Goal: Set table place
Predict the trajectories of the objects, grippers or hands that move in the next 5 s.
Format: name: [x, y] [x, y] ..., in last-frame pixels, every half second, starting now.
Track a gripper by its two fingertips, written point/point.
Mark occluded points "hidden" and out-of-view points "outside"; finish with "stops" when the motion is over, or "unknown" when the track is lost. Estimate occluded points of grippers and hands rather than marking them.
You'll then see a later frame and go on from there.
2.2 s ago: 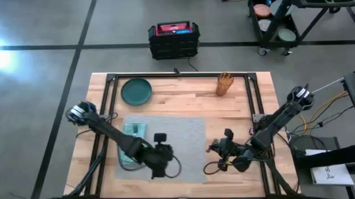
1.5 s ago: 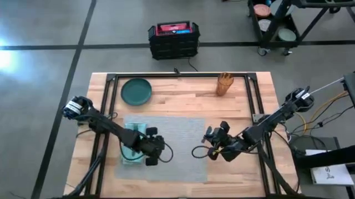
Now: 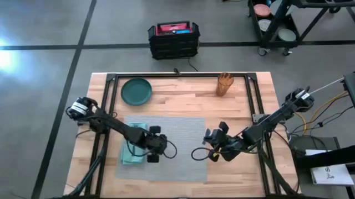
grey placemat: [162, 148] [170, 148] [175, 148] stops
folded turquoise napkin: [134, 144] [141, 144] [146, 145] stops
teal fork: [135, 140] [142, 141] [146, 142] stops
iridescent blue knife: [206, 137] [206, 137] [205, 139] [204, 140] [202, 138] [200, 138] [198, 139] [197, 139] [196, 139] [191, 139] [190, 139]
left gripper: [158, 145]/[158, 148] [166, 145]/[166, 148] [171, 142]/[172, 148] [182, 133]/[183, 142] [191, 130]/[192, 138] [194, 130]/[195, 136] [198, 131]/[197, 135] [200, 132]/[199, 134] [200, 133]/[198, 136] [199, 133]/[198, 136] [187, 137]/[186, 140]
right gripper: [205, 138]/[204, 140] [205, 138]/[204, 141] [204, 141]/[204, 144] [203, 142]/[202, 144] [201, 137]/[200, 139] [199, 137]/[199, 139] [198, 137]/[197, 139] [197, 137]/[196, 141] [196, 137]/[195, 143] [191, 138]/[191, 140] [191, 138]/[190, 140]

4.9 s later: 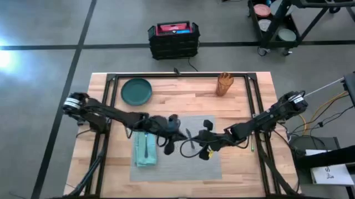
left gripper: [187, 137]/[186, 140] [185, 139]/[185, 142] [191, 138]/[191, 141] [191, 138]/[191, 141] [191, 134]/[191, 136] [191, 130]/[191, 133] [192, 131]/[192, 134] [192, 131]/[192, 134] [192, 131]/[192, 134] [189, 131]/[189, 134] [186, 132]/[185, 136]
right gripper: [191, 138]/[190, 140] [191, 138]/[190, 140] [191, 138]/[191, 141] [191, 137]/[191, 143] [191, 133]/[190, 140] [191, 130]/[189, 138] [192, 131]/[190, 138] [193, 131]/[190, 138] [192, 131]/[190, 138] [193, 134]/[191, 138] [194, 137]/[192, 139]

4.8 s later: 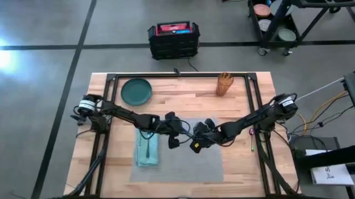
iridescent blue knife: [188, 133] [188, 133] [188, 133] [191, 135] [199, 139] [200, 141] [200, 141] [201, 143] [202, 145] [202, 147] [202, 148]
left gripper: [187, 131]/[187, 134] [183, 134]/[183, 138] [179, 137]/[179, 143] [176, 138]/[177, 146] stops
right gripper: [193, 136]/[191, 138] [195, 138]/[194, 140] [198, 139]/[196, 142] [200, 143]/[199, 145] [204, 151]/[201, 152] [204, 153]/[202, 154] [203, 152]/[201, 153] [203, 155]/[201, 156] [203, 156]/[200, 157] [203, 157]/[199, 158] [205, 157]/[198, 160]

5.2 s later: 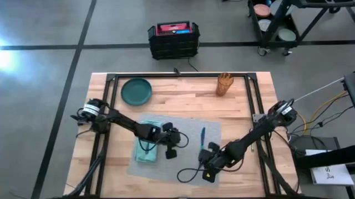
iridescent spoon: [252, 140] [252, 140] [252, 140] [245, 142] [238, 145] [233, 146] hidden hidden hidden hidden [217, 146]
right gripper: [205, 156]/[198, 160] [232, 142]/[225, 146] [248, 142]/[242, 146] [244, 144]/[238, 148] [239, 147]/[235, 149] [234, 150]/[231, 150] [232, 149]/[230, 150] [231, 148]/[228, 149] [227, 149]/[224, 149] [222, 149]/[219, 150] [219, 150]/[216, 150]

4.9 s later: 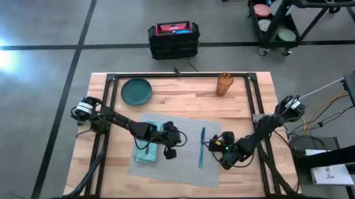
iridescent spoon: [217, 146] [217, 146] [218, 146] [218, 144] [219, 141] stops
dark green plate: [136, 92] [136, 92] [136, 92] [136, 92] [136, 92] [136, 92] [136, 92] [136, 91] [137, 89] [160, 100] [180, 130]
left gripper: [175, 138]/[176, 145] [175, 138]/[176, 145] [176, 138]/[177, 145] [177, 139]/[178, 145] [179, 139]/[180, 145] [163, 128]/[166, 133] [146, 108]/[151, 113] [140, 101]/[143, 105] [140, 100]/[141, 103] [157, 111]/[158, 114] [177, 143]/[177, 146]

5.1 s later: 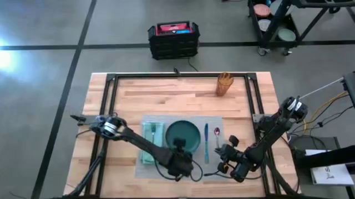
amber cup: [224, 84] [224, 84] [224, 84] [224, 84] [224, 84] [224, 84] [224, 84] [220, 98] [216, 102] stops
left gripper: [181, 150]/[181, 153] [183, 149]/[183, 154] [176, 144]/[177, 151] [166, 139]/[168, 147] [158, 138]/[160, 146] stops
right gripper: [219, 146]/[214, 150] [219, 146]/[214, 150] [217, 145]/[212, 150] [218, 125]/[214, 130] [227, 79]/[223, 86] [226, 79]/[222, 85] [225, 80]/[222, 84] [221, 94]/[218, 97] [217, 98]/[215, 102] [217, 98]/[214, 103] [218, 95]/[214, 102]

